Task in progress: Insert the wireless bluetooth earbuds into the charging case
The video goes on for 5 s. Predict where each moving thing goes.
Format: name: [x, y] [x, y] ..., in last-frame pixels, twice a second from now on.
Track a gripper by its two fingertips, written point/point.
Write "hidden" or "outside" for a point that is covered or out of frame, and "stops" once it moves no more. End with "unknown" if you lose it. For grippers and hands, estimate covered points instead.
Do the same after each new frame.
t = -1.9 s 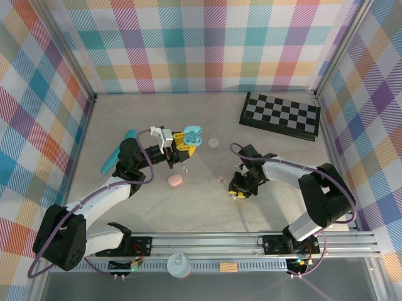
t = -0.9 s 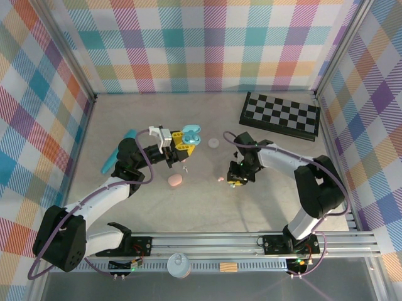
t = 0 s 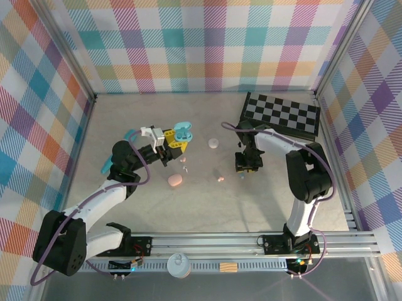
blue charging case: [183, 132] [172, 127] [171, 127] [171, 127] [172, 128] [185, 131] [198, 134] [206, 134] [213, 134] stops
blue earbud: [242, 176] [242, 176] [242, 176] [242, 176] [242, 175] [238, 165] [233, 158] [225, 149] [216, 139] [214, 137] [214, 136]
robot's left gripper: [182, 134]/[185, 141] [171, 130]/[175, 136] [170, 130]/[175, 136] [170, 130]/[175, 136] [170, 130]/[175, 136] [182, 134]/[186, 140] [197, 135]/[201, 141] [207, 136]/[210, 143] [213, 138]/[216, 144] [214, 135]/[218, 141] [214, 134]/[218, 140]
robot's right gripper: [240, 172]/[247, 172] [236, 174]/[244, 173] [239, 174]/[244, 173] [239, 174]/[244, 173] [239, 175]/[243, 174] [232, 162]/[236, 162] [230, 154]/[234, 154] [217, 142]/[221, 143] [210, 133]/[213, 134] stops

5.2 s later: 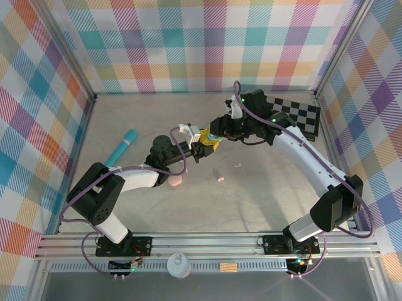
blue charging case: [215, 132] [215, 131] [214, 134] [214, 134] [212, 130] [214, 130] [228, 130] [234, 135] [240, 137] stops
robot's left gripper: [214, 134]/[218, 140] [214, 133]/[218, 140] [213, 132]/[217, 139] [213, 132]/[217, 138] [212, 130]/[216, 136] [211, 127]/[217, 138] [201, 134]/[213, 153] [195, 141]/[209, 159] [186, 143]/[203, 156] [171, 144]/[191, 150] [163, 146]/[184, 152]
robot's right gripper: [210, 131]/[215, 133] [216, 127]/[227, 130] [216, 124]/[228, 128] [213, 131]/[220, 138] [210, 130]/[212, 135] [211, 130]/[213, 134] [223, 127]/[226, 130] [232, 137]/[235, 140] [238, 131]/[249, 138] [219, 133]/[234, 131] [211, 136]/[223, 137]

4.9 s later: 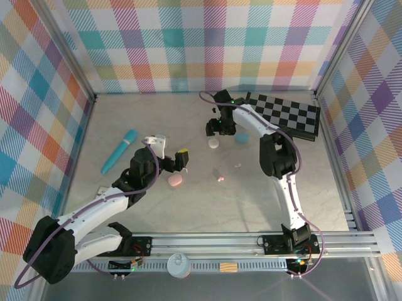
white round charging case: [214, 143] [212, 144] [210, 144] [210, 143] [213, 136] [216, 130] [212, 130] [211, 131] [211, 132] [213, 133] [210, 137]
robot's left gripper: [164, 144]/[185, 150] [161, 147]/[182, 152] [159, 149]/[180, 154] [162, 149]/[182, 154] [175, 148]/[194, 155] [201, 134]/[216, 140] [209, 127]/[220, 131] [212, 127]/[220, 131] [215, 128]/[219, 130] [215, 131]/[218, 133] [212, 137]/[214, 141]
robot's right gripper: [211, 135]/[223, 134] [205, 140]/[218, 141] [206, 142]/[217, 144] [206, 142]/[215, 143] [208, 134]/[218, 136] [212, 125]/[221, 129] [211, 123]/[218, 127] [210, 123]/[216, 127] [210, 125]/[217, 129] [210, 124]/[221, 129] [221, 136]/[231, 128]

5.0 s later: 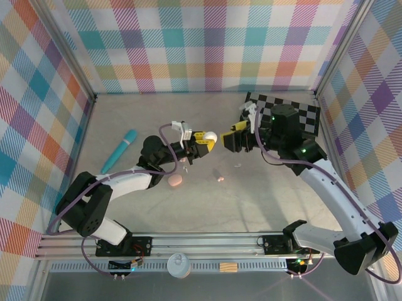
white round charging case: [210, 137] [210, 146] [209, 148] [209, 148] [210, 148] [210, 147] [210, 146] [209, 145] [210, 146] [209, 148] [208, 151]
robot's left gripper: [212, 137]/[214, 141] [214, 147]/[214, 151] [214, 150]/[214, 154] [214, 149]/[214, 154] [214, 143]/[213, 154] [214, 144]/[214, 152] [214, 144]/[214, 152] [214, 147]/[214, 150] [213, 148]/[213, 151] [213, 150]/[213, 154] [209, 155]/[209, 160]
robot's right gripper: [221, 137]/[230, 129] [216, 150]/[218, 141] [212, 151]/[213, 144] [212, 149]/[213, 145] [212, 146]/[213, 142] [214, 147]/[214, 142] [213, 147]/[213, 143] [212, 148]/[213, 141] [210, 140]/[215, 130] [210, 134]/[218, 122] [242, 131]/[255, 134]

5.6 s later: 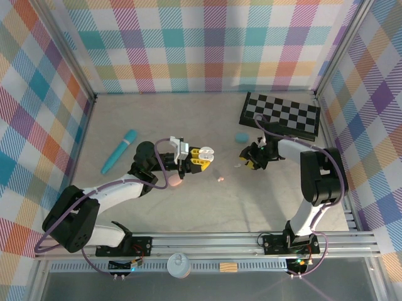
white round charging case: [206, 154] [206, 155] [206, 155] [206, 155] [206, 156] [208, 157] [213, 155] [215, 153] stops
white earbud: [237, 166] [237, 166] [237, 166] [237, 166] [237, 166] [239, 161] [239, 151] [230, 150] [224, 150] [222, 151] [220, 152]
robot's left gripper: [209, 157]/[209, 161] [209, 157]/[209, 161] [209, 158]/[209, 162] [209, 158]/[209, 162] [208, 159]/[209, 163] [210, 160]/[210, 164] [215, 158]/[216, 161] [218, 155]/[219, 158] stops
robot's right gripper: [241, 159]/[245, 164] [238, 161]/[242, 165] [235, 163]/[239, 166] [236, 164]/[239, 166] [237, 164]/[239, 166] [239, 160]/[242, 161] [239, 148]/[243, 149] [232, 146]/[235, 147] [223, 148]/[226, 148] [222, 150]/[225, 150] [221, 151]/[224, 151]

